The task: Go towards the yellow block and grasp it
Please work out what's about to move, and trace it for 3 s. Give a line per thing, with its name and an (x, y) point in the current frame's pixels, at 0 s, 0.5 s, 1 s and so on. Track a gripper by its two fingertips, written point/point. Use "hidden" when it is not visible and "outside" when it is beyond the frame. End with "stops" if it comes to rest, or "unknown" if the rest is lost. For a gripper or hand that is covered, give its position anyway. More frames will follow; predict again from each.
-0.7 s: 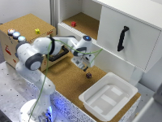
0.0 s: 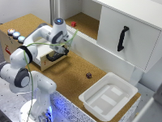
gripper: (68, 46)/(61, 41) (57, 37)/(49, 34) (48, 28)/(39, 27) (44, 26)/(35, 28) (43, 26)/(35, 28) (42, 27)/(36, 28) (40, 27)/(37, 28)

